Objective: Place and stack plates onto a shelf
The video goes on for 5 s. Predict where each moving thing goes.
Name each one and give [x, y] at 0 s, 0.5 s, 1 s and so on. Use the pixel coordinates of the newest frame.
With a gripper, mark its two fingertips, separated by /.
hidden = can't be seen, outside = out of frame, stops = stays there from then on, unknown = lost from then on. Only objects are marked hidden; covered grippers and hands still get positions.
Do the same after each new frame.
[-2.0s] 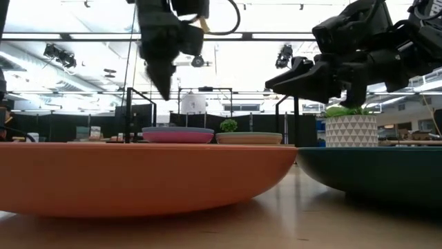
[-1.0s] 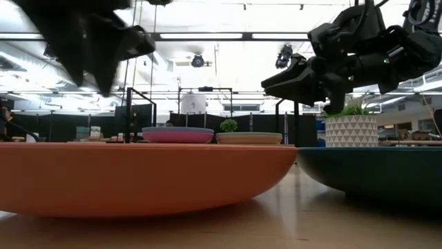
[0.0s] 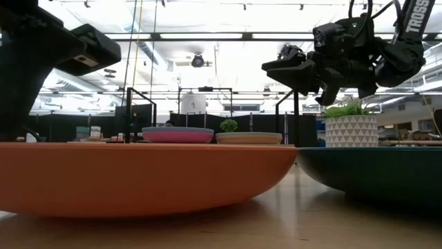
orange plate: [121, 178] [119, 178] [110, 170] [105, 162] [124, 136] [152, 98] [173, 85] [178, 100] [179, 114] [176, 125] [175, 129]
robot's left gripper: outside outside outside [5, 158]/[1, 158] [52, 122]/[49, 122] [120, 65]/[119, 65] [153, 81]/[153, 81] [172, 90]/[172, 90] [171, 111]/[170, 111] [165, 121]/[165, 121] [172, 111]/[170, 113]
robot's right gripper: [266, 72]/[261, 67] [266, 73]/[261, 68] [266, 74]/[261, 69] [265, 74]/[261, 69] [262, 80]/[260, 76] [262, 80]/[260, 76] [266, 81]/[261, 80] [267, 93]/[261, 92] stops

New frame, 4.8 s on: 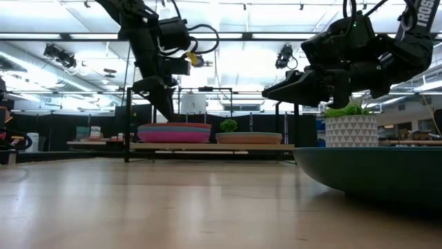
peach plate: hidden hidden hidden hidden hidden hidden [8, 166] [70, 137] [170, 101] [221, 91] [236, 89]
robot's left gripper: [172, 118]/[171, 120] [178, 100]/[178, 100] [111, 95]/[111, 89] outside outside outside outside [50, 105]/[50, 104] [161, 77]/[160, 76] [200, 95]/[200, 95] [219, 92]/[219, 92]
robot's right gripper: [267, 95]/[262, 94] [267, 96]/[262, 94] [267, 95]/[262, 93] [262, 77]/[258, 72] [265, 69]/[261, 64] [265, 69]/[261, 65] [265, 70]/[261, 65] [266, 74]/[261, 72] [284, 86]/[272, 89] [288, 87]/[276, 90] [292, 92]/[281, 95]

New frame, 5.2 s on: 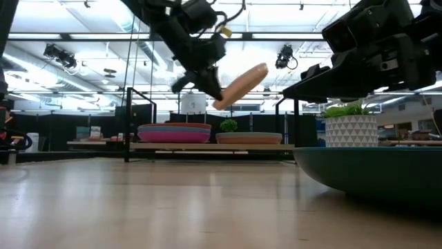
peach plate: [240, 86] [247, 102] [248, 114] [248, 126] [249, 131] [249, 133] stops
robot's left gripper: [223, 98]/[223, 98] [230, 120]/[230, 120] [227, 127]/[226, 127] [229, 127]/[228, 130] [228, 106]/[226, 110] [224, 124]/[223, 128] [222, 98]/[222, 103] [210, 113]/[212, 114] [212, 122]/[214, 124] [224, 116]/[223, 113] [231, 124]/[225, 127]
robot's right gripper: [295, 91]/[283, 94] [299, 89]/[288, 92] [299, 88]/[287, 91] [299, 88]/[287, 91] [295, 95]/[286, 96] [288, 92]/[281, 91] [288, 95]/[281, 93] [288, 92]/[280, 90] [288, 92]/[280, 90] [289, 101]/[282, 98] [287, 110]/[284, 106]

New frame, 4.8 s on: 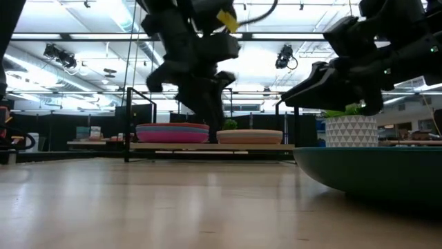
dark green plate: [401, 176] [401, 176] [401, 176] [401, 176] [395, 174] [389, 173] [383, 172] [341, 78] [312, 73] [302, 73] [288, 63]
robot's left gripper: [222, 125]/[216, 126] [214, 133]/[211, 135] [180, 113]/[179, 114] [170, 118]/[170, 118] [162, 124]/[161, 124] [162, 123]/[161, 123] [161, 121]/[161, 122] [168, 117]/[166, 118] [210, 94]/[199, 112] [228, 76]/[219, 102] [229, 75]/[223, 92]
robot's right gripper: [285, 103]/[281, 99] [277, 103]/[276, 101] [270, 103]/[266, 105] [331, 140]/[317, 147] [352, 159]/[333, 164] [350, 162]/[347, 163] [337, 160]/[337, 160] [295, 125]/[295, 125] [284, 122]/[284, 122] [277, 120]/[277, 121] [268, 117]/[268, 118]

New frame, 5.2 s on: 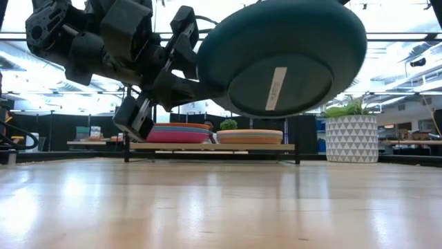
dark green plate: [282, 57] [266, 68] [237, 72] [204, 74] [180, 93] [171, 108] [172, 118] [173, 123] stops
robot's left gripper: [227, 79]/[223, 89] [227, 83]/[224, 90] [206, 84]/[205, 90] [189, 79]/[189, 81] [176, 104]/[176, 106] [173, 107]/[173, 108] [173, 106]/[172, 114] [179, 104]/[176, 110] [204, 76]/[201, 80] [208, 67]/[205, 72] [208, 68]/[204, 73]
robot's right gripper: [265, 114]/[264, 118] [259, 68]/[259, 72] [273, 24]/[273, 28] [267, 48]/[267, 51] [266, 49]/[265, 52] [264, 47]/[264, 50] [266, 47]/[266, 50] [315, 65]/[311, 70] [419, 111]/[410, 116] outside outside

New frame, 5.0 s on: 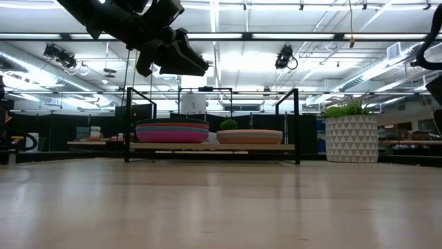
peach plate: hidden hidden [395, 64] [356, 59] [334, 72] [313, 78] [292, 83] [271, 89] [250, 104] [252, 106] [253, 113]
robot's left gripper: [208, 68]/[204, 73] [207, 65]/[198, 69] [228, 86]/[215, 103] [256, 68]/[249, 91] [276, 73]/[268, 98] [280, 73]/[276, 85] [279, 78]/[276, 86] [254, 93]/[254, 98] [238, 106]/[238, 111] [242, 109]/[242, 113] [243, 113]/[242, 117]
robot's right gripper: outside outside [385, 109]/[385, 109] [344, 106]/[344, 107] [324, 106]/[324, 106] [316, 106]/[317, 109] [302, 63]/[302, 66] [309, 38]/[309, 41] [313, 40]/[313, 43] [312, 42]/[312, 45] [310, 43]/[310, 47]

